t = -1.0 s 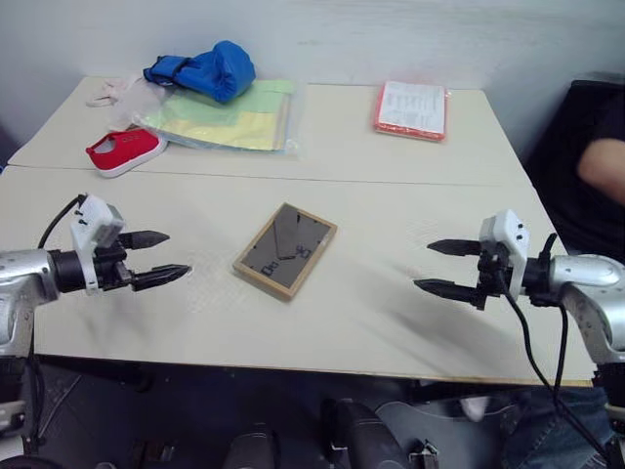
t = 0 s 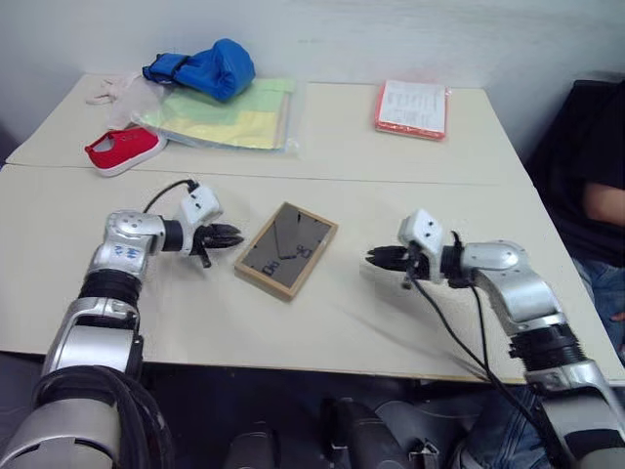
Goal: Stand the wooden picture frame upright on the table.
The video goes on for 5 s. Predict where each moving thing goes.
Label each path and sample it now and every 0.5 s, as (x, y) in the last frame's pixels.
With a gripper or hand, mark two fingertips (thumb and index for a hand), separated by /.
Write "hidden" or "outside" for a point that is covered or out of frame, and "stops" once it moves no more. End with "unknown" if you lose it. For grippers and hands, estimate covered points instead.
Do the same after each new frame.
wooden picture frame: (286, 250) (310, 260) (307, 261) (312, 258) (298, 241) (300, 236) (300, 234) (305, 230) (298, 228) (291, 206) (287, 179)
left gripper: (241, 231)/(244, 239) (273, 256)/(274, 259) (277, 269)/(281, 267) (307, 284)/(311, 281) (295, 278)/(300, 274) (298, 277)/(303, 273) (297, 275)/(302, 271) (301, 273)/(306, 269) (295, 273)/(299, 269) (251, 258)/(267, 273) (196, 240)/(229, 280)
right gripper: (367, 252)/(365, 259) (350, 249)/(350, 252) (345, 262)/(345, 265) (346, 260)/(346, 263) (363, 247)/(360, 258) (318, 220)/(306, 254) (335, 215)/(325, 258) (329, 200)/(331, 232) (321, 196)/(325, 207) (318, 196)/(318, 207) (317, 201)/(313, 218)
human hand: (610, 319)/(622, 350) (609, 318)/(621, 350) (601, 309)/(606, 340) (602, 310)/(608, 342) (603, 309)/(608, 340) (604, 311)/(612, 342) (608, 312)/(615, 343) (609, 299)/(617, 330) outside outside (590, 298)/(599, 328)

